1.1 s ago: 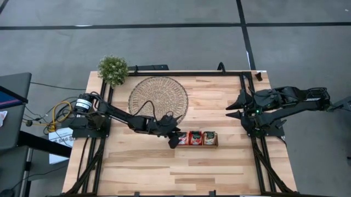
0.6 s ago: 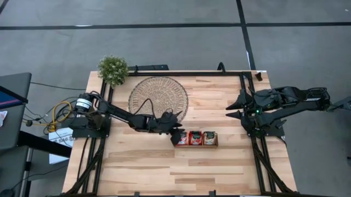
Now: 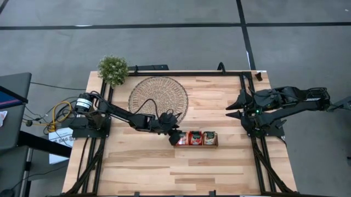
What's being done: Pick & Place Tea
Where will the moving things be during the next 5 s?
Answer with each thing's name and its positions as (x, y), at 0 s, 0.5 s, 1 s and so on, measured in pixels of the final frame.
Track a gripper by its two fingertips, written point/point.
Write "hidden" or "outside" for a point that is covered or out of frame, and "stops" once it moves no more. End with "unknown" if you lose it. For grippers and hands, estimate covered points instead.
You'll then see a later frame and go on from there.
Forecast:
robot's left gripper: (180, 127)/(182, 131) (178, 122)/(180, 127) (162, 118)/(165, 122) (148, 113)/(150, 117) (133, 107)/(135, 111) stops
robot's right gripper: (226, 115)/(226, 110) (226, 115)/(226, 110) (236, 108)/(236, 103) (236, 118)/(234, 114) (234, 114)/(232, 109) (223, 119)/(222, 115) (225, 127)/(223, 122) (223, 129)/(221, 124) stops

